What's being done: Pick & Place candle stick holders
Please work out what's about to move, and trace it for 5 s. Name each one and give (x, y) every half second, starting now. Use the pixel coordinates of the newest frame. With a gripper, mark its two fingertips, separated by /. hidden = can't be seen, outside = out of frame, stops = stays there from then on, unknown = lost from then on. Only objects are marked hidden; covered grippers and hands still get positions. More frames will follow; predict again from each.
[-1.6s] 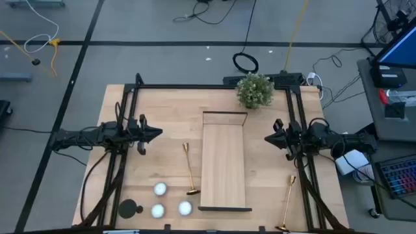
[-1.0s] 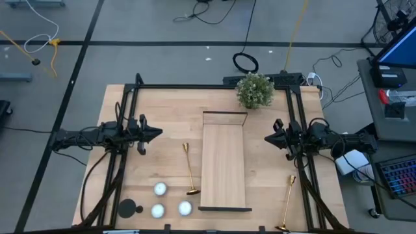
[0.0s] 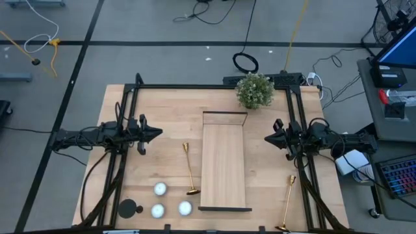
robot's left gripper: (163, 131)/(163, 132) (163, 131)/(163, 132) (163, 131)/(163, 132) (163, 131)/(163, 132) (152, 111)/(152, 112) (145, 108)/(144, 108) (146, 115)/(145, 115) (146, 106)/(144, 106) (156, 95)/(155, 96) (176, 122)/(175, 122) (179, 130)/(179, 131)
robot's right gripper: (262, 141)/(262, 141) (262, 141)/(262, 141) (262, 141)/(262, 141) (262, 141)/(262, 141) (262, 141)/(262, 141) (262, 141)/(262, 141) (262, 141)/(262, 141) (263, 141)/(263, 141) (263, 133)/(263, 133) (277, 110)/(277, 110) (284, 105)/(284, 104)

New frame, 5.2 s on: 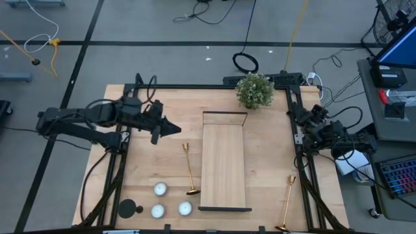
robot's left gripper: (182, 130)/(182, 131) (192, 136)/(192, 137) (196, 131)/(196, 132) (203, 121)/(203, 122) (221, 108)/(221, 113) (225, 113)/(227, 117) (220, 97)/(222, 98) (217, 96)/(218, 94) (215, 99)/(217, 98) (200, 112)/(202, 112) (193, 129)/(198, 132)
robot's right gripper: (288, 106)/(287, 106) (291, 104)/(288, 103) (274, 101)/(268, 97) (265, 112)/(258, 106) (273, 119)/(266, 112) (266, 127)/(262, 121) (266, 128)/(261, 122) (264, 129)/(260, 123) (263, 130)/(259, 124) (260, 134)/(257, 127) (258, 136)/(256, 131)

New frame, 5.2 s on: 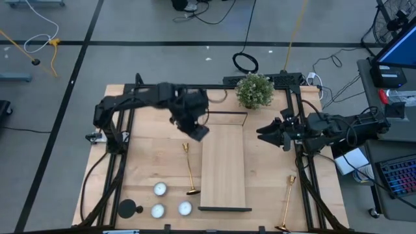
wooden shelf with black metal legs: (224, 162) (224, 162) (224, 162) (224, 162) (224, 162) (221, 162) (219, 163) (218, 163) (216, 164) (216, 166) (217, 170)
gold candlestick holder: (190, 170) (190, 170) (190, 170) (190, 170) (190, 170) (187, 170) (181, 171) (176, 171) stops
robot's left gripper: (194, 137)/(199, 141) (187, 165)/(192, 169) (187, 183)/(190, 185) (192, 187)/(194, 190) (193, 188)/(195, 191) (195, 191)/(197, 194) (197, 193)/(199, 197) (197, 193)/(199, 196) (197, 193)/(199, 196) (197, 194)/(198, 198) (196, 197)/(197, 200)
robot's right gripper: (257, 137)/(256, 132) (254, 147)/(256, 145) (247, 155)/(251, 155) (242, 158)/(246, 159) (238, 162)/(243, 162) (233, 161)/(237, 160) (233, 161)/(236, 161) (233, 161)/(237, 161) (234, 162)/(236, 162) (232, 162)/(233, 162) (232, 164)/(232, 164)

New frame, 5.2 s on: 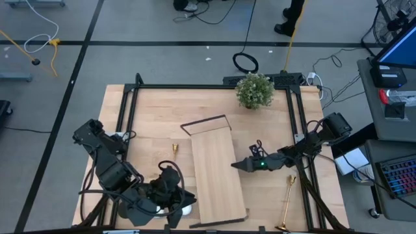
wooden shelf with black metal legs: (217, 172) (217, 173) (217, 172) (217, 168) (218, 164) (220, 166) (225, 167) (228, 167) (226, 161) (221, 155) (219, 151)
robot's left gripper: (195, 197)/(196, 201) (194, 196)/(196, 200) (177, 188)/(180, 189) (181, 182)/(182, 182) (186, 174)/(187, 175) (198, 176)/(197, 178) (189, 178)/(189, 180) (196, 171)/(197, 175) (196, 168)/(196, 173) (199, 162)/(200, 167) (202, 157)/(203, 162)
robot's right gripper: (231, 164)/(232, 164) (231, 161)/(231, 161) (231, 161)/(231, 161) (232, 158)/(232, 158) (237, 151)/(236, 151) (239, 149)/(239, 149) (240, 147)/(239, 147) (241, 145)/(240, 145) (241, 137)/(240, 137) (237, 135)/(236, 134) (236, 129)/(236, 129)

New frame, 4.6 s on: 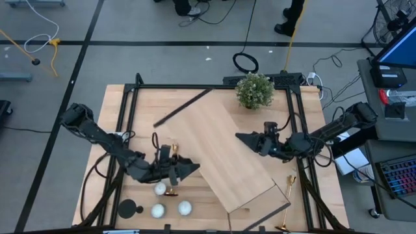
wooden shelf with black metal legs: (220, 154) (218, 150) (217, 149) (218, 150) (217, 151) (210, 148) (206, 138) (199, 132) (192, 110) (187, 106) (194, 110)
robot's left gripper: (200, 161)/(200, 166) (203, 156)/(204, 160) (206, 153)/(206, 156) (205, 153)/(205, 154) (203, 163)/(202, 164) (186, 143)/(187, 146) (184, 133)/(185, 135) (184, 126)/(185, 129) (180, 104)/(182, 106) (181, 103)/(182, 105) (192, 111)/(193, 113)
robot's right gripper: (237, 132)/(236, 132) (236, 129)/(236, 128) (236, 128)/(236, 128) (237, 128)/(236, 128) (254, 123)/(250, 123) (267, 128)/(259, 125) (258, 154)/(251, 151) (264, 166)/(257, 164) (266, 168)/(259, 165) stops

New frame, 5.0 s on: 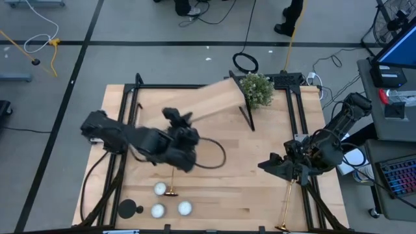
wooden shelf with black metal legs: (194, 110) (202, 122) (224, 135) (228, 132) (227, 136) (227, 140) (227, 144) (228, 145) (228, 147) (228, 149) (229, 153)
robot's left gripper: (192, 111)/(193, 113) (203, 125)/(204, 127) (226, 140)/(226, 142) (229, 135)/(229, 137) (229, 140)/(229, 141) (229, 146)/(229, 148) (230, 149)/(230, 151) (230, 152)/(230, 154) (229, 154)/(229, 157) (227, 156)/(228, 159) (227, 160)/(228, 166)
robot's right gripper: (264, 169)/(258, 166) (265, 169)/(259, 166) (299, 160)/(286, 154) (297, 164)/(285, 158) (297, 165)/(284, 159) (295, 167)/(283, 161) stops

